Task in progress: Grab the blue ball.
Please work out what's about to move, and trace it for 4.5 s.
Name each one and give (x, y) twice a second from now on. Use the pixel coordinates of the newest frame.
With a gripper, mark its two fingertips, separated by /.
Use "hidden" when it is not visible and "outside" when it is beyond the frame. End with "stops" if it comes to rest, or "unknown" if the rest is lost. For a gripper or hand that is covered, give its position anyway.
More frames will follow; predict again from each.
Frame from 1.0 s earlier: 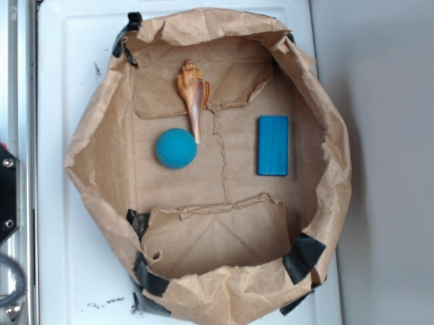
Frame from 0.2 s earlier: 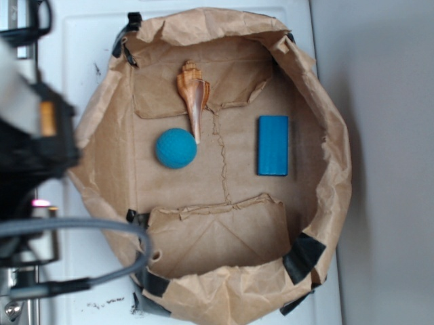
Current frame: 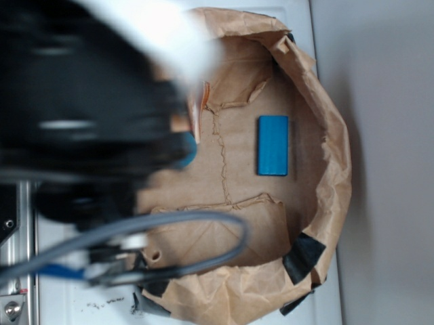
black robot gripper: (115, 78)/(122, 227) (152, 78)/(155, 218) (178, 85)/(176, 201) (189, 85)/(188, 199) (187, 85)/(187, 198) (173, 100)/(172, 206) (165, 115)/(163, 213) (191, 104)/(191, 187) (196, 122)/(196, 162) (172, 136)/(169, 177)

